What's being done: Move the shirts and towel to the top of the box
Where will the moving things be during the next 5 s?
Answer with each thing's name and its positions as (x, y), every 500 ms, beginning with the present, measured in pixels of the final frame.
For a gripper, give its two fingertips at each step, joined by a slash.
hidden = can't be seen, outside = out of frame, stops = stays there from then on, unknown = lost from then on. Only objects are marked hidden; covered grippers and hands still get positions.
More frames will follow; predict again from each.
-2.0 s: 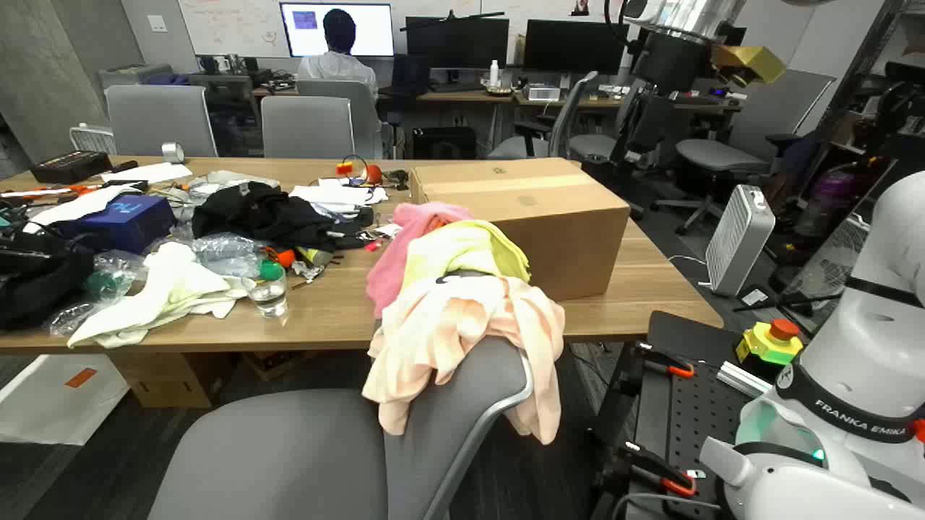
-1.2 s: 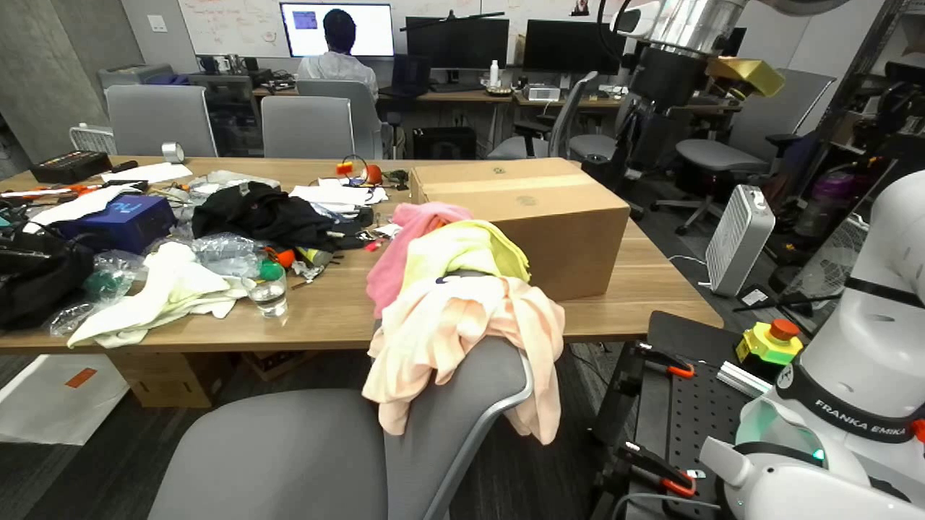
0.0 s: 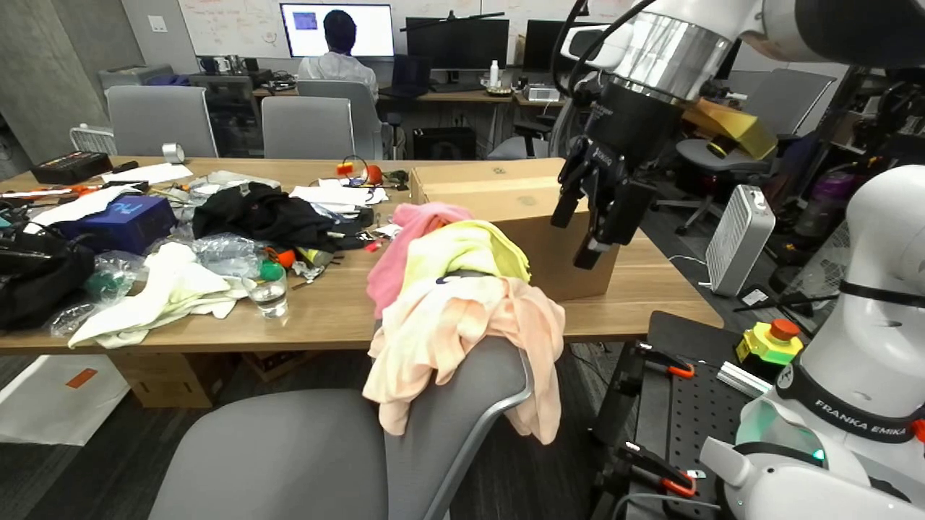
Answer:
peach shirt: (464, 344) (464, 344) (464, 344) (464, 344) (464, 344) (464, 344) (463, 342) (464, 345) (476, 350) (490, 290) (495, 247)
gripper: (557, 225)/(580, 263) (560, 267)/(591, 313) (562, 311)/(603, 367) (533, 336)/(572, 400) (500, 325)/(536, 391) (486, 301)/(518, 364) (479, 280)/(507, 339) (481, 295)/(498, 333) (498, 301)/(501, 308) (511, 218)/(515, 224) (510, 139)/(514, 144)

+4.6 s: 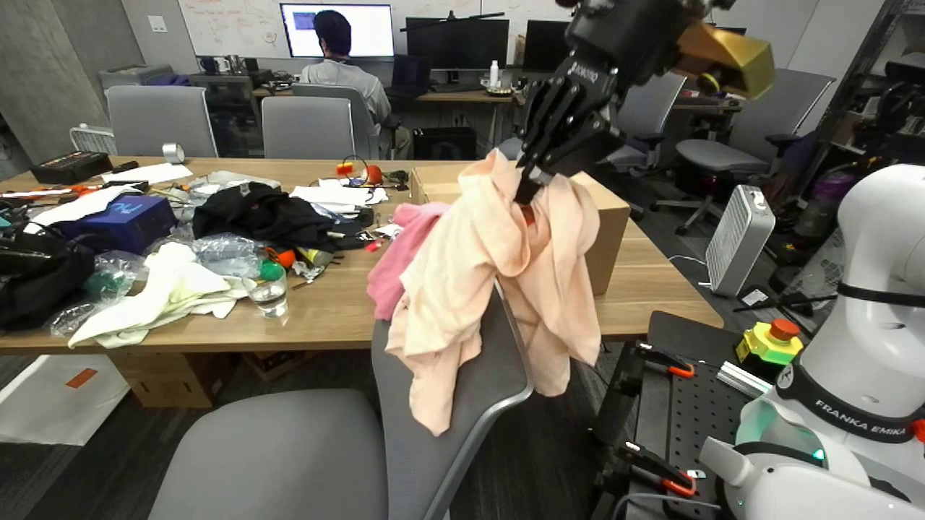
peach shirt: (493, 276) (496, 240) (497, 208) (485, 193) (463, 101) (473, 34) (504, 28) (540, 18) (551, 179) stops
gripper: (512, 194)/(516, 199) (510, 131)/(514, 136) (510, 107)/(514, 110) (496, 96)/(499, 100) outside outside outside outside outside outside (521, 21)/(507, 51)

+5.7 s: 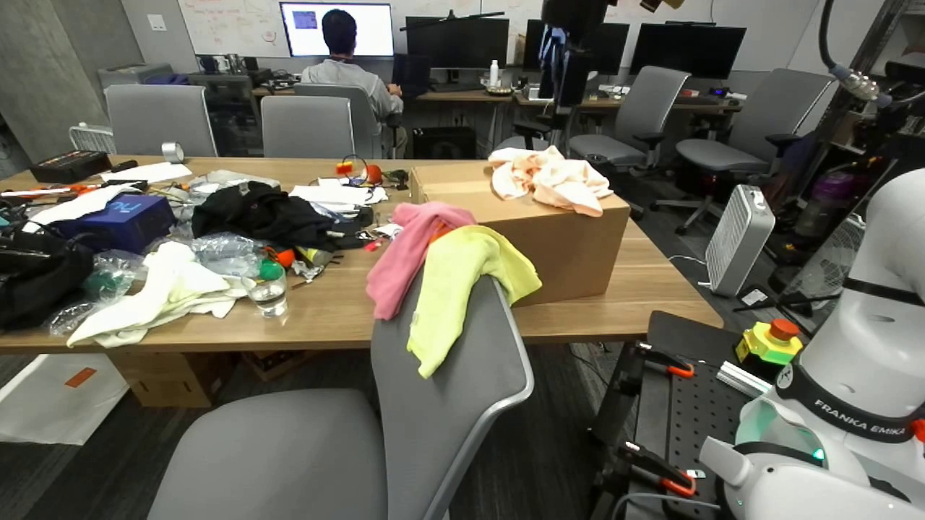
yellow shirt: (465, 285) (465, 285) (465, 285) (465, 285) (465, 285) (465, 285) (465, 285) (465, 285) (461, 278) (452, 267) (432, 187)
gripper: (545, 97)/(556, 127) (539, 152)/(563, 180) (539, 204)/(577, 236) (510, 242)/(549, 285) (482, 260)/(515, 312) (468, 251)/(493, 305) (465, 238)/(483, 292) (462, 234)/(474, 288) (460, 251)/(465, 277) (450, 245)/(450, 252) (417, 131)/(417, 137)

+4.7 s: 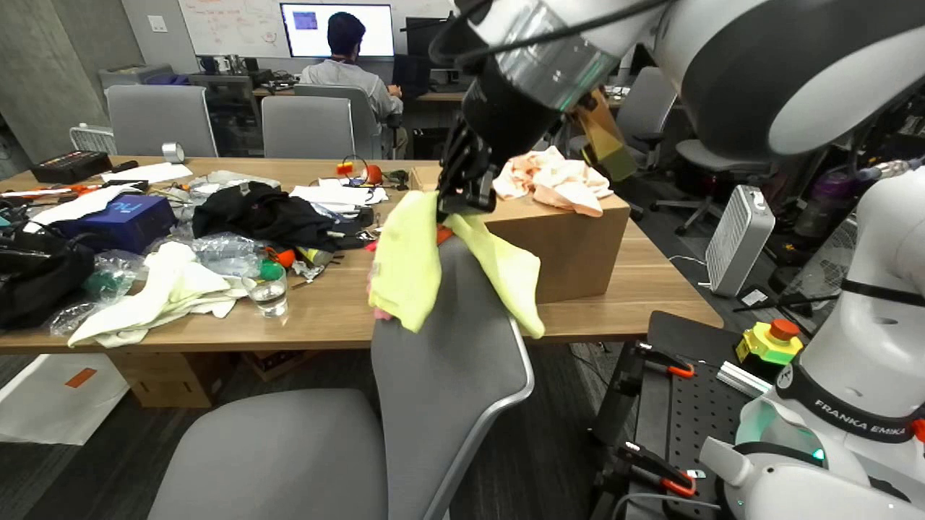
yellow shirt: (448, 261) (423, 127) (457, 63) (507, 40) (529, 28) (527, 46) (511, 172) (509, 189) stops
gripper: (432, 209)/(432, 215) (412, 56)/(411, 61) outside outside outside outside outside (498, 12)/(478, 47) (485, 76)/(483, 112) (484, 158)/(503, 198) (471, 193)/(491, 239)

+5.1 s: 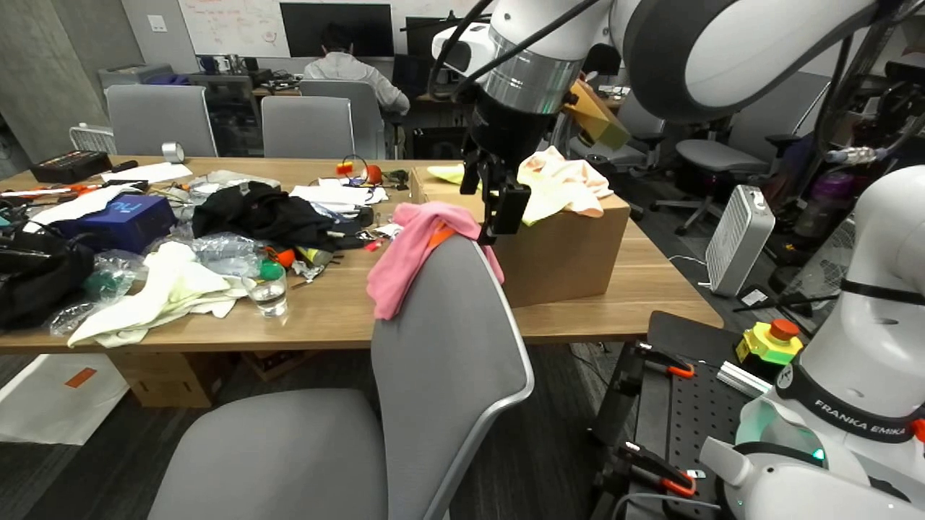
pink towel: (425, 253) (425, 253) (425, 253) (425, 254) (425, 254) (425, 254) (427, 253) (429, 240) (420, 186) (412, 131) (413, 96)
gripper: (467, 194)/(485, 241) (463, 191)/(475, 239) (454, 184)/(459, 230) (445, 172)/(445, 219) (448, 174)/(447, 219) (450, 178)/(448, 223) (454, 186)/(451, 221) (459, 206)/(458, 214) (450, 188)/(449, 192) (422, 64)/(421, 68) (416, 0)/(414, 4)

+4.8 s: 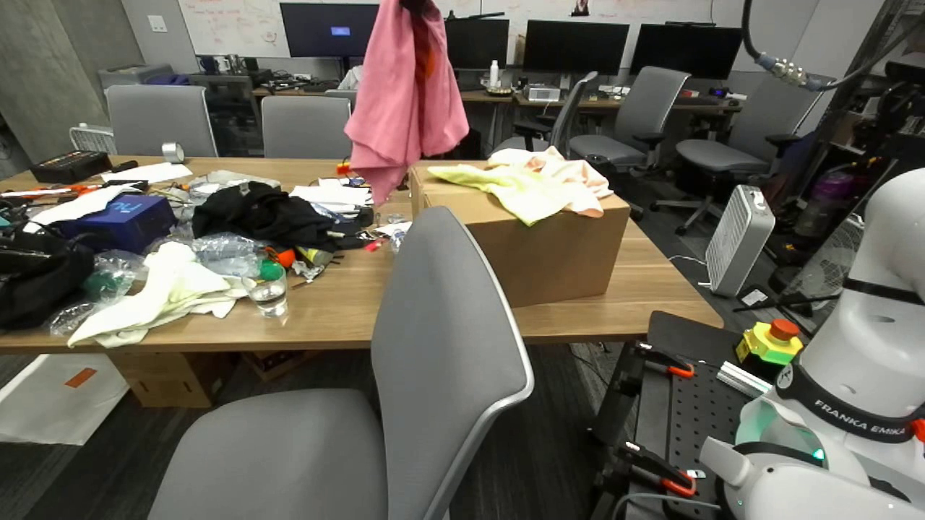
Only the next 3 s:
pink towel: (405, 100) (426, 90) (461, 79) (498, 70) (507, 135) (504, 155) (504, 155)
gripper: (413, 8)/(411, 11) (430, 9)/(428, 12) (468, 10)/(465, 13) outside outside outside/(498, 20) (551, 27)/(535, 50)

